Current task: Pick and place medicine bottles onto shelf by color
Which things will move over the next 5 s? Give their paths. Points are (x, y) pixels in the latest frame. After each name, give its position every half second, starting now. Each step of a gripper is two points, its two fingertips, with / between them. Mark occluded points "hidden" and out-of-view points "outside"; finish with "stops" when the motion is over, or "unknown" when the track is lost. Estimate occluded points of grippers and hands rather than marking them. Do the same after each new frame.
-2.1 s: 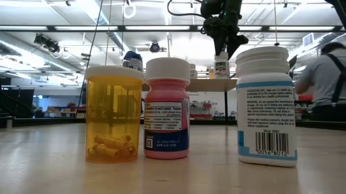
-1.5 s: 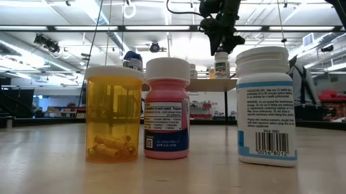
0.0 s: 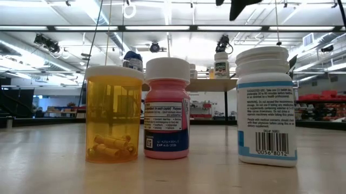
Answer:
amber pill bottle: (114, 114) (114, 114) (114, 114) (114, 114) (114, 114) (115, 110) (118, 109) (121, 113) stops
robot's left gripper: outside outside outside (116, 33)/outside (123, 49)/outside (122, 76)/(89, 34) (124, 82)/(96, 48) (138, 62)/outside (134, 87)/(107, 44) (140, 87)/(118, 53) (144, 78)/(114, 40)
robot's right gripper: (219, 9)/(232, 22) outside/(283, 4) outside outside outside outside outside outside outside outside outside

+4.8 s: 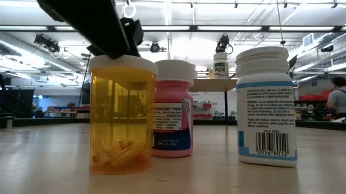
amber pill bottle: (123, 114) (122, 114) (121, 114) (120, 108) (120, 77) (120, 46) (141, 35) (154, 46) (155, 55) (161, 58) (167, 59)
robot's left gripper: (142, 85)/(119, 51) (141, 82)/(110, 48) (135, 96)/(98, 73) (137, 96)/(108, 77) (135, 93)/(116, 73) (132, 46)/(116, 10) (147, 30)/(147, 14) (155, 43)/(158, 38) (154, 52)/(158, 47) (159, 58)/(163, 55) (173, 49)/(177, 46)

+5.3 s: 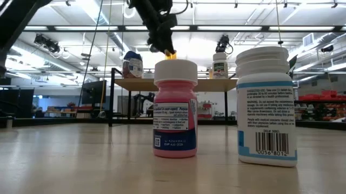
robot's left gripper: (169, 56)/(174, 54) (163, 68)/(168, 66) (163, 73)/(168, 71) (163, 72)/(169, 71) (159, 67)/(166, 65) (158, 40)/(164, 32) outside outside outside outside outside
robot's right gripper: outside outside outside outside outside outside outside outside/(284, 34) (246, 7)/(251, 49) (259, 41)/(259, 73) (253, 53)/(255, 77)

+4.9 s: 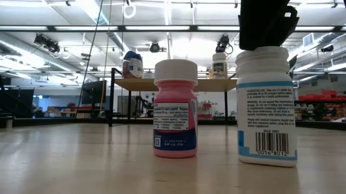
white bottle with blue label: (266, 107) (265, 107) (261, 106) (231, 79) (201, 51) (197, 57) (194, 62) (192, 66) stops
robot's right gripper: (250, 46)/(253, 72) (254, 64)/(256, 83) (265, 65)/(262, 81) (268, 64)/(264, 80) (202, 31)/(209, 44) (179, 44)/(189, 49) (185, 54)/(194, 57) (189, 58)/(197, 61) (190, 58)/(198, 62) (188, 47)/(198, 53) (191, 26)/(201, 34)

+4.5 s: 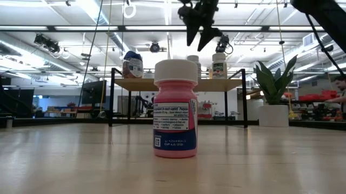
robot's left gripper: outside outside outside outside outside (186, 6)/outside (181, 46)/(181, 12) (180, 78)/(179, 53) (177, 88)/(174, 67) (176, 97)/(174, 82) (176, 96)/(175, 84)
robot's right gripper: (188, 47)/(198, 53) (191, 26)/(201, 34) (223, 49)/(232, 51) outside/(239, 14) (292, 7)/(292, 33) (326, 7)/(313, 31) outside/(314, 24) outside/(311, 22) outside/(311, 21) outside/(309, 21) outside/(309, 21)

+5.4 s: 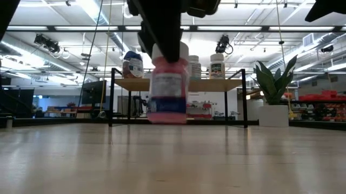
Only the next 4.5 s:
pink bottle with white cap: (169, 82) (174, 46) (167, 36) (163, 42) (164, 55) (163, 64) (162, 67) stops
robot's left gripper: (170, 78)/(174, 62) (170, 45)/(178, 33) (161, 38)/(167, 29) (158, 42)/(163, 36) (162, 57)/(168, 53) (161, 61)/(166, 58) (159, 65)/(164, 62) (160, 65)/(165, 61) (159, 65)/(166, 61) (158, 50)/(165, 45)
robot's right gripper: outside/(309, 21) outside/(307, 21) outside/(295, 22) (269, 25)/(276, 39) (259, 36)/(269, 47) stops

